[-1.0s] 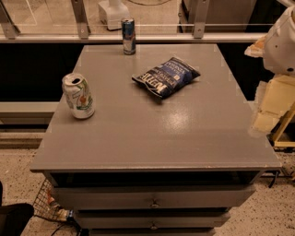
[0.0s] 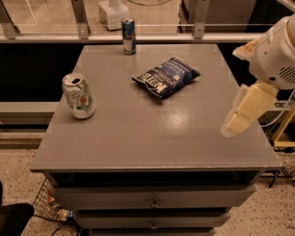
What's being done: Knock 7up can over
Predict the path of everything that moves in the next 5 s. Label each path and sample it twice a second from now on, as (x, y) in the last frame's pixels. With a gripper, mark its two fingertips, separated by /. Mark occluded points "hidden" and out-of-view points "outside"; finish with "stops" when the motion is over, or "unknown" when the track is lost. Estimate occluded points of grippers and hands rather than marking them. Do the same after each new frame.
white and green 7up can: (78, 96) (78, 96) (78, 96) (78, 96) (78, 96) (78, 96) (78, 96) (78, 96) (78, 96) (75, 97) (72, 98)
robot gripper: (226, 133)/(235, 53) (187, 131)/(205, 56) (148, 130)/(176, 60) (116, 103)/(158, 42) (110, 100)/(154, 40) (110, 108)/(149, 51) (94, 117)/(126, 65) (83, 114)/(114, 67) (75, 109)/(104, 69) (69, 104)/(86, 80) (66, 102)/(78, 84)

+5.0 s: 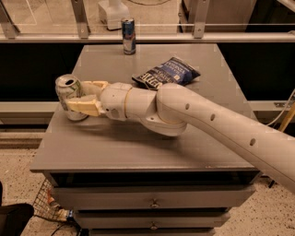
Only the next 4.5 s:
white and green 7up can: (72, 98) (72, 97) (71, 96) (69, 90) (63, 84) (69, 92) (77, 106) (87, 110) (96, 115) (95, 116)
robot gripper: (66, 102)/(78, 84) (66, 102)/(78, 83) (65, 101)/(77, 83) (62, 95)/(73, 77) (54, 90)/(64, 72) (60, 99)/(68, 80) (66, 113)/(72, 93) (76, 118)/(81, 99) (86, 124)/(90, 105) (84, 125)/(88, 106)

